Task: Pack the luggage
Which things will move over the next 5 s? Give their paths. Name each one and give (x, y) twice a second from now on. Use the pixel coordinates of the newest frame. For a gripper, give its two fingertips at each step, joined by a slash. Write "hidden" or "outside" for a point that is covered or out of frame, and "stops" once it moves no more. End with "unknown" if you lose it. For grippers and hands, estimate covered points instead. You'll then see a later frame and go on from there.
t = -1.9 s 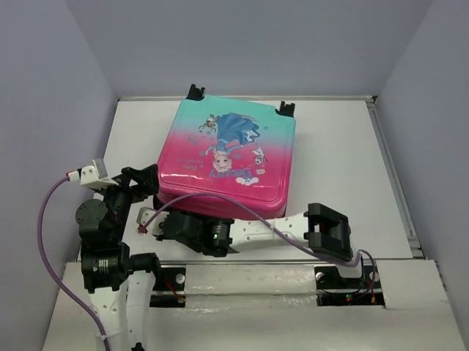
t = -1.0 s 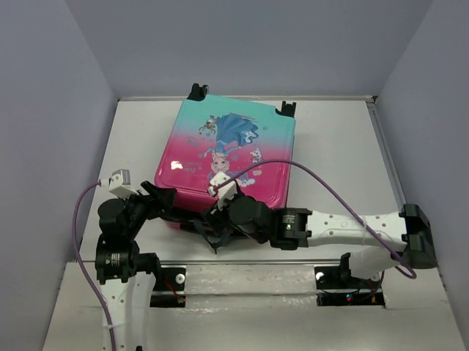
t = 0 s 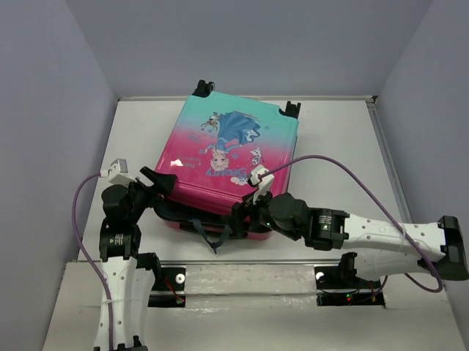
dark grey fabric strap: (213, 235) (212, 234) (210, 234) (207, 231) (204, 228) (201, 221) (197, 211) (199, 213) (204, 216) (207, 216) (208, 216)
robot's left gripper: (159, 186)/(175, 176) (156, 175)/(173, 167) (146, 165)/(166, 159) (144, 171)/(166, 166) (146, 177)/(168, 171) (143, 176)/(165, 170) (143, 176)/(165, 170) (143, 176)/(165, 170) (145, 175)/(167, 168) (145, 158)/(164, 148) (149, 138)/(166, 124)
robot's right gripper: (219, 219)/(238, 201) (212, 251)/(231, 232) (213, 258)/(228, 247) (209, 246)/(225, 240) (215, 237)/(215, 237) (202, 210)/(202, 210) (195, 194)/(195, 194) (189, 215)/(209, 207) (191, 241)/(213, 224) (264, 170)/(268, 169) (295, 134)/(316, 141)

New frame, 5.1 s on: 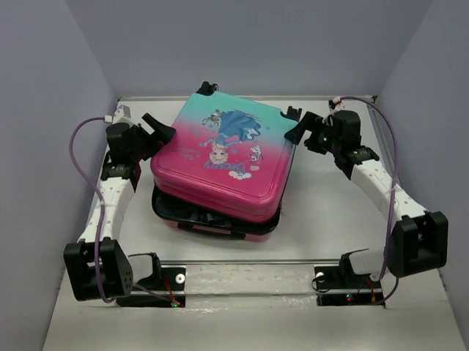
pink and teal suitcase: (225, 165) (245, 157) (245, 156) (245, 156) (245, 156) (245, 154) (246, 151) (249, 155) (246, 156) stops
robot's left gripper: (159, 142)/(175, 130) (188, 170)/(205, 161) (171, 101)/(193, 93) (176, 112)/(191, 100) (187, 102)/(195, 91) (184, 91)/(188, 82) (187, 68)/(193, 58) (179, 95)/(184, 85) (178, 104)/(184, 94) (163, 99)/(176, 84) (154, 143)/(166, 129)
robot's right gripper: (284, 135)/(302, 141) (275, 105)/(290, 110) (271, 104)/(285, 106) (271, 107)/(285, 107) (270, 109)/(284, 108) (272, 108)/(285, 108) (273, 99)/(286, 103) (270, 103)/(284, 106) (275, 116)/(291, 119) (289, 131)/(305, 136) (323, 158)/(323, 158)

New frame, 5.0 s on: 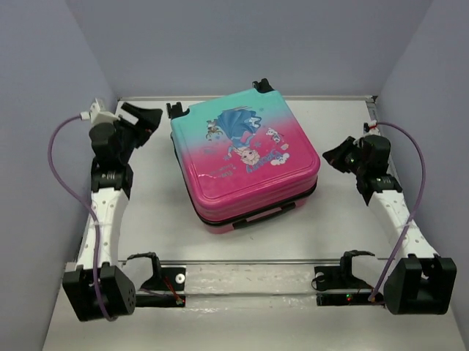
pink and teal suitcase: (244, 156) (244, 156) (234, 152) (221, 148) (216, 148) (211, 148) (211, 148) (210, 147) (211, 146) stops
robot's left gripper: (148, 126)/(161, 112) (174, 187)/(184, 173) (178, 176)/(186, 161) (153, 147)/(161, 130) (141, 142)/(154, 130) (210, 199)/(210, 199) (224, 213)/(227, 212) (226, 209)/(230, 208) (225, 206)/(232, 204) (233, 201)/(240, 200) (207, 189)/(221, 186)
robot's right gripper: (323, 153)/(323, 153) (312, 177)/(312, 177) (299, 179)/(299, 179) (271, 191)/(271, 191) (260, 200)/(265, 200) (276, 182)/(280, 181) (262, 191)/(267, 186) (258, 194)/(260, 190) (262, 197)/(262, 196) (252, 215)/(252, 215) (241, 210)/(241, 210)

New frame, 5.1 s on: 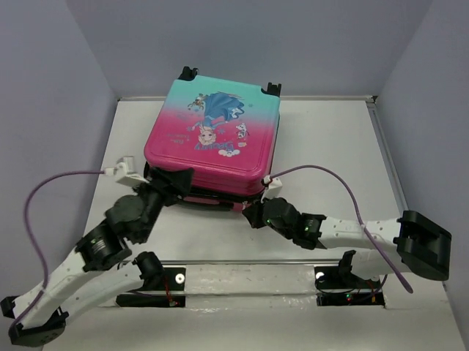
pink and teal suitcase: (213, 143) (213, 143) (213, 143) (214, 143) (231, 141) (243, 140) (244, 141) stops
robot's left gripper: (178, 176)/(194, 169) (133, 148)/(154, 134) (135, 176)/(140, 165) (143, 170)/(144, 169) (150, 168)/(150, 167) (184, 186)/(184, 185) (183, 188)/(183, 188) (185, 189)/(185, 189) (187, 189)/(187, 189) stops
robot's right gripper: (243, 211)/(243, 211) (245, 211)/(245, 211) (247, 212)/(247, 212) (240, 212)/(240, 212) (236, 211)/(236, 211) (180, 226)/(180, 226) (254, 208)/(262, 205) (284, 190)/(295, 190) (278, 191)/(288, 189) (278, 193)/(287, 191) (283, 190)/(284, 190)

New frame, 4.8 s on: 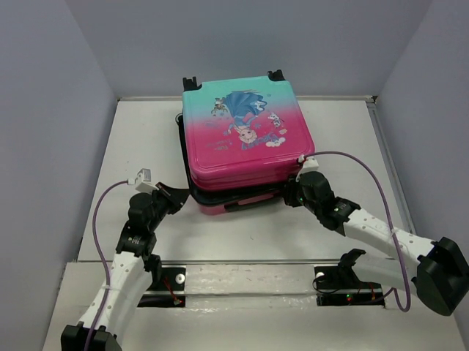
pink and teal suitcase: (245, 142) (249, 144) (253, 146) (262, 147) (264, 148) (257, 152) (239, 159) stops
robot's left gripper: (189, 190)/(189, 190) (198, 192)/(198, 192) (200, 190)/(200, 190) (209, 194)/(209, 194) (211, 196)/(211, 196) (225, 208)/(225, 208) (235, 210)/(252, 209) (170, 164)/(188, 155) (146, 150)/(163, 135) (161, 145)/(174, 130) (168, 138)/(170, 130)
robot's right gripper: (281, 191)/(285, 191) (252, 204)/(253, 204) (215, 215)/(216, 214) (204, 238)/(218, 219) (310, 117)/(335, 121) (295, 118)/(313, 120) (266, 103)/(281, 104) (267, 80)/(283, 78) (276, 132)/(291, 125) (259, 171)/(273, 161) (256, 194)/(270, 181)

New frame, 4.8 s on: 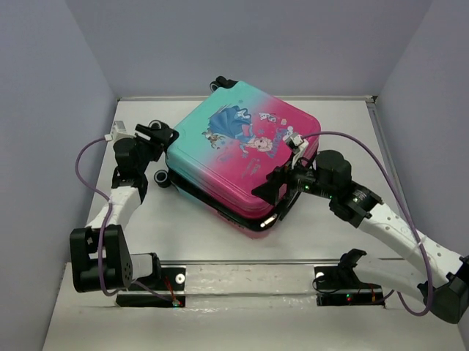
robot's left gripper: (165, 140)/(172, 129) (167, 139)/(170, 130) (171, 123)/(176, 113) (176, 153)/(180, 143) (169, 153)/(175, 144) (155, 141)/(161, 132) (154, 135)/(160, 127) (141, 137)/(154, 124) (191, 198)/(191, 198) (224, 214)/(224, 214) (233, 213)/(233, 213)
robot's right gripper: (252, 190)/(265, 177) (275, 183)/(294, 175) (303, 185)/(319, 189) (303, 204)/(304, 204) (290, 200)/(292, 200) (274, 199)/(280, 198) (268, 218)/(273, 215) (259, 222)/(267, 215) (256, 218)/(262, 212) (259, 218)/(259, 218) (245, 227)/(245, 227)

